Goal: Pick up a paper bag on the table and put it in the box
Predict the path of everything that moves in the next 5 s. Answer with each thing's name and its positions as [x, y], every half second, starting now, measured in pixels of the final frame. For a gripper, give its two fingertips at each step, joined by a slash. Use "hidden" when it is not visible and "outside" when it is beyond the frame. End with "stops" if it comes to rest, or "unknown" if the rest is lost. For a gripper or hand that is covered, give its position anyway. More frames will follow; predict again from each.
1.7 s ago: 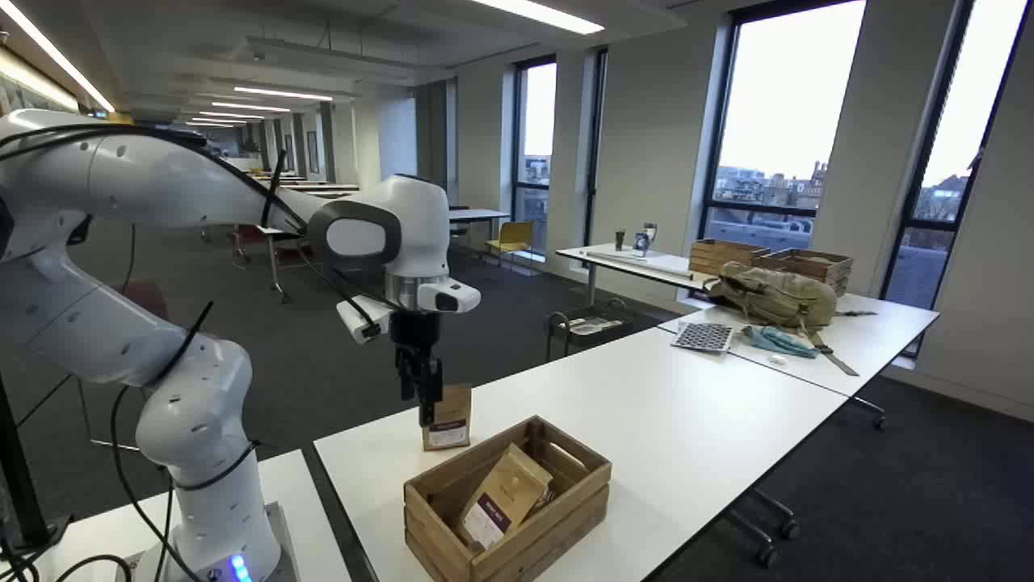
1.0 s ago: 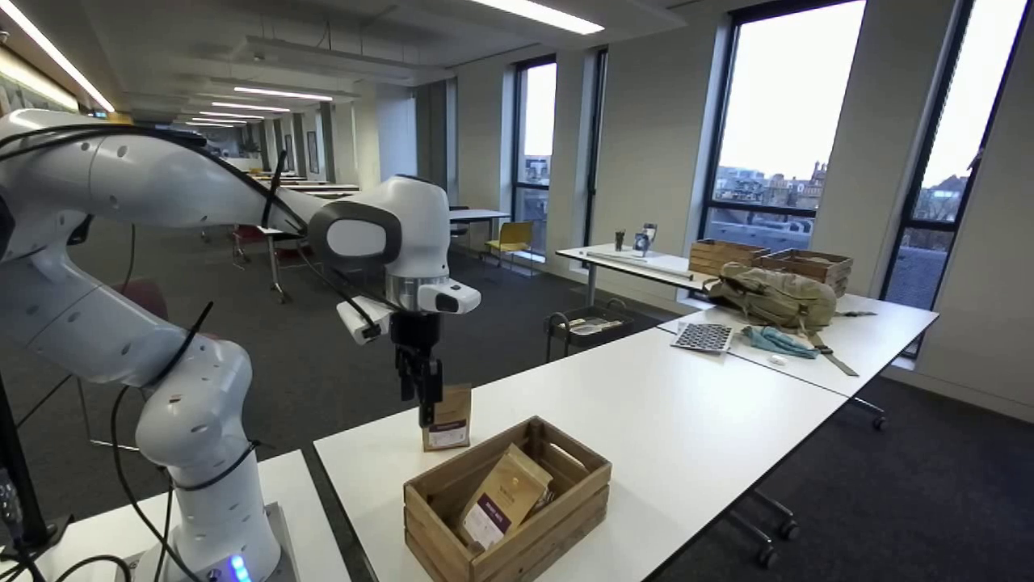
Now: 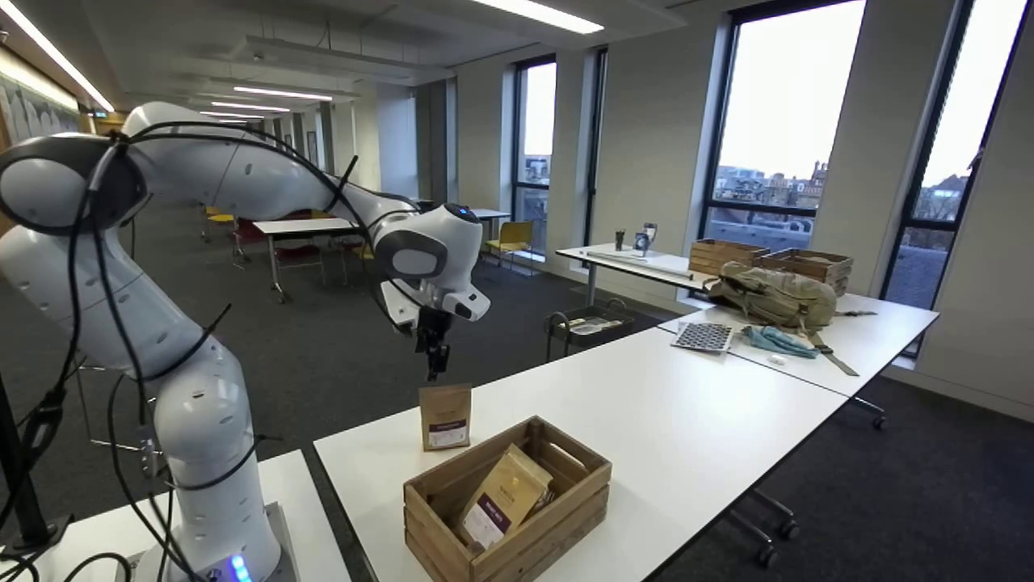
gripper: [430, 382]/[420, 355] [434, 379]/[424, 352] [441, 374]/[429, 343] [443, 391]/[430, 361] [442, 394]/[435, 365] [451, 395]/[445, 367] [455, 402]/[450, 375] [451, 409]/[447, 384] [450, 402]/[448, 393] [451, 392]/[451, 391] [455, 380]/[455, 380]

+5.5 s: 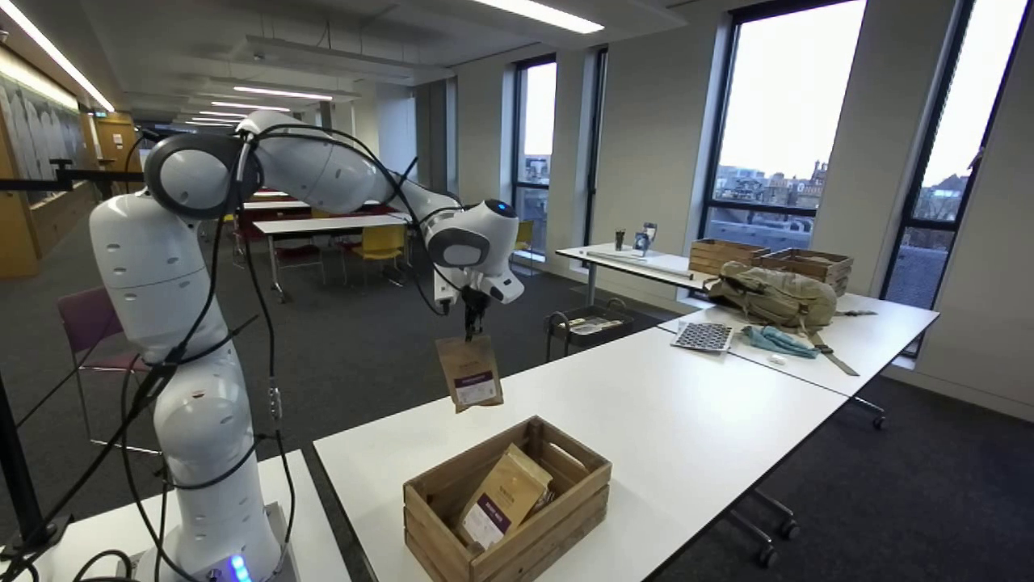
brown paper bag: [470, 372] [487, 342] [503, 320] [511, 340] [518, 361] [526, 381] [535, 397] [540, 407] [541, 409] [543, 421] [538, 437]
gripper: [468, 341]/[468, 341] [485, 303]/[485, 303] [504, 282]/[504, 282] [520, 299]/[520, 299] [522, 321]/[522, 321] [527, 350]/[527, 350] [536, 368]/[536, 368] [536, 372]/[536, 372] [542, 371]/[542, 371] [546, 383]/[546, 383] [546, 398]/[546, 398]

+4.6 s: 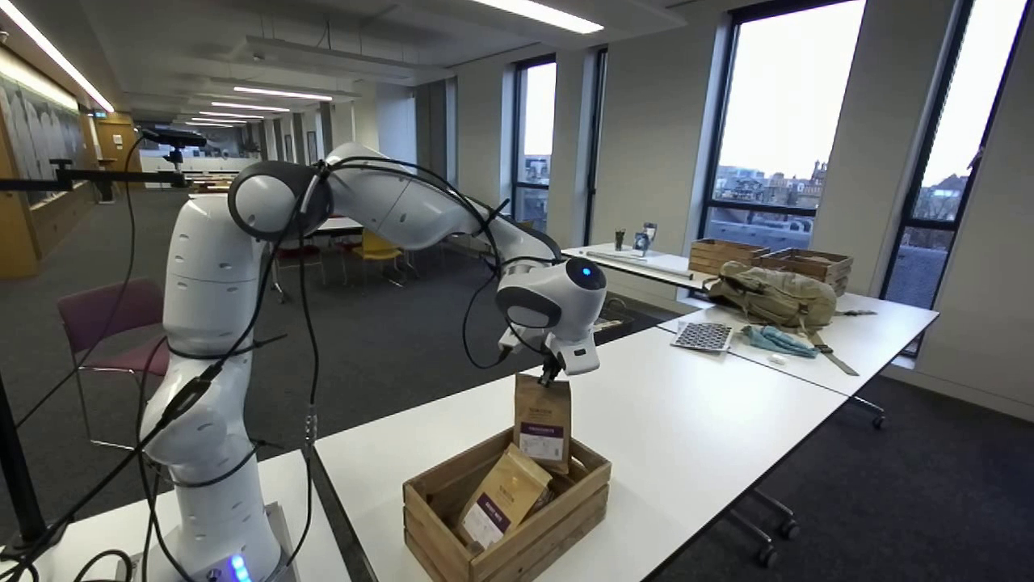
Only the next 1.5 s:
brown paper bag: [543, 424] [536, 440] [530, 456] [525, 467]
gripper: [547, 386]/[547, 386] [544, 403]/[544, 403] [517, 436]/[517, 436] [505, 416]/[506, 405]

